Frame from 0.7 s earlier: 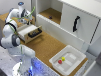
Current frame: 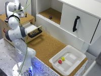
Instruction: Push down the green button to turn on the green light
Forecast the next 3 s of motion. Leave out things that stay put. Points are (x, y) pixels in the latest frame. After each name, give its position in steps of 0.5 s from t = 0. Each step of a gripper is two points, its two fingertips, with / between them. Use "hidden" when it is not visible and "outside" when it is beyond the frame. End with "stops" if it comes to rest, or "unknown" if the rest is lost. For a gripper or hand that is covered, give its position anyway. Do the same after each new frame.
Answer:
gripper: (21, 17)/(15, 17) (17, 19)/(11, 18) (15, 20)/(11, 19) (13, 21)/(13, 20) (14, 21)/(14, 21) (15, 20)/(15, 20) (17, 18)/(16, 17)

